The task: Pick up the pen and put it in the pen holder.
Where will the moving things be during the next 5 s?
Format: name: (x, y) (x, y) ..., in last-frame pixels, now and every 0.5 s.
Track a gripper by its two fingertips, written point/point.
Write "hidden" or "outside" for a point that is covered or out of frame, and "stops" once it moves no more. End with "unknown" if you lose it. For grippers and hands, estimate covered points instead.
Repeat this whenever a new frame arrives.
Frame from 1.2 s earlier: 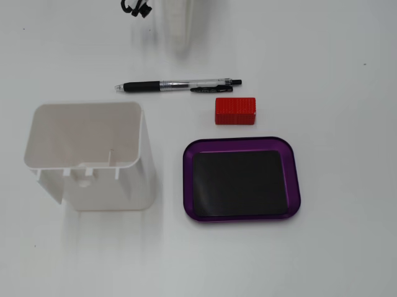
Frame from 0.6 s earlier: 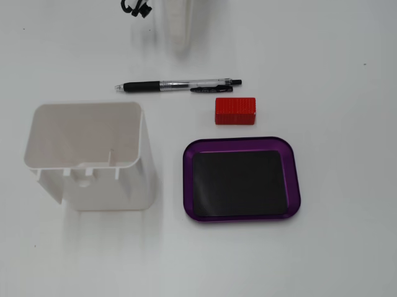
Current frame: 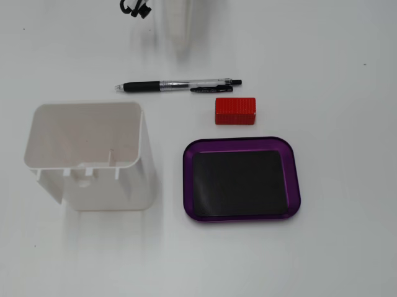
black and clear pen: (179, 85) (179, 85) (179, 85) (179, 85) (179, 85) (179, 85) (180, 78) (178, 56) (164, 34) (145, 101) (98, 134)
white robot gripper: (178, 50)/(182, 45) (185, 66)/(187, 52) (191, 82)/(192, 60) (198, 98)/(197, 67) (197, 103)/(197, 72) (188, 97)/(188, 74) (184, 86)/(184, 70) (180, 63)/(180, 52) (156, 40)/(159, 31) (130, 107)/(139, 95) (83, 139)/(107, 130)

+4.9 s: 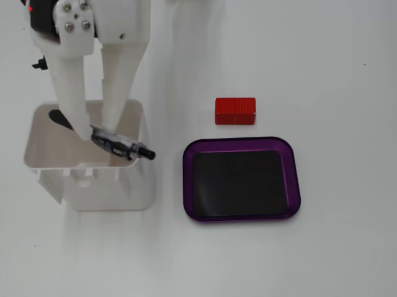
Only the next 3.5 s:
black and clear pen: (100, 134) (100, 145) (105, 164) stops
white robot gripper: (86, 139)/(109, 131) (77, 138)/(106, 128) (71, 137)/(109, 126) outside outside outside outside (169, 48)/(175, 45)

